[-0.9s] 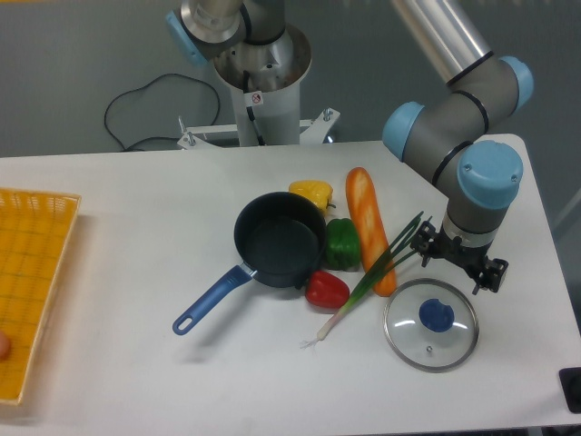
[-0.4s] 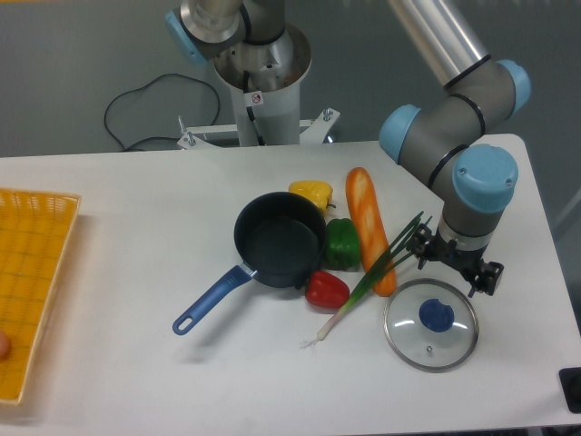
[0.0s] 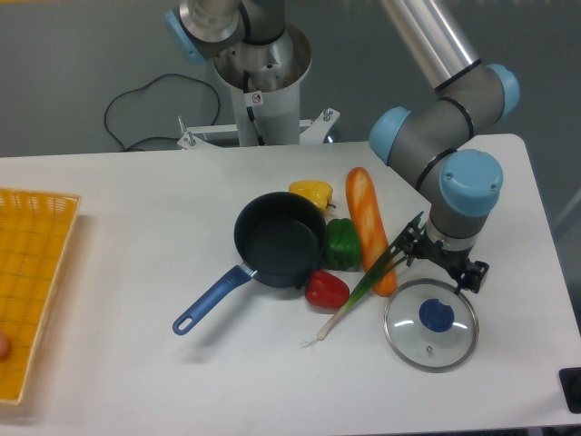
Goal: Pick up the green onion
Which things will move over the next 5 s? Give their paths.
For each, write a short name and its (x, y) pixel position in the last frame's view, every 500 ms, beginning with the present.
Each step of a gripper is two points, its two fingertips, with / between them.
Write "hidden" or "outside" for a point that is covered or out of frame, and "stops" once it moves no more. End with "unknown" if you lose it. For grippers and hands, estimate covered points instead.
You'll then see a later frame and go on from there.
gripper: (457, 289)/(412, 263) (440, 276)/(398, 252) (435, 266)/(394, 242) (420, 271)/(379, 246) (408, 295)/(365, 270) (394, 304)/(355, 281) (386, 305)/(352, 284) (383, 305)/(353, 286) (383, 305)/(354, 285) (379, 305)/(354, 289) (373, 303)/(358, 293)

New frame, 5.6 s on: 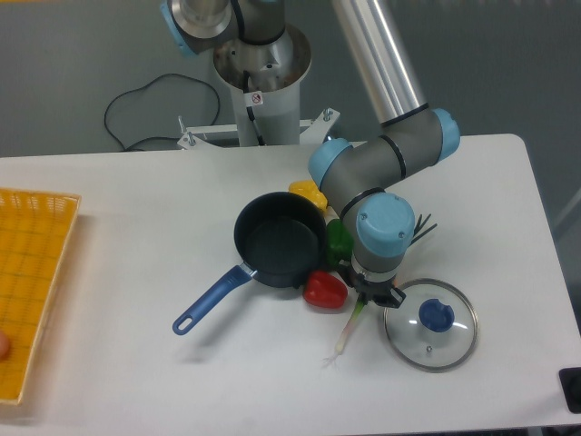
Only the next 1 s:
green onion: (375, 280) (385, 281) (387, 279)
gripper: (366, 299)/(365, 297) (374, 300)/(373, 300) (378, 295)/(377, 294)

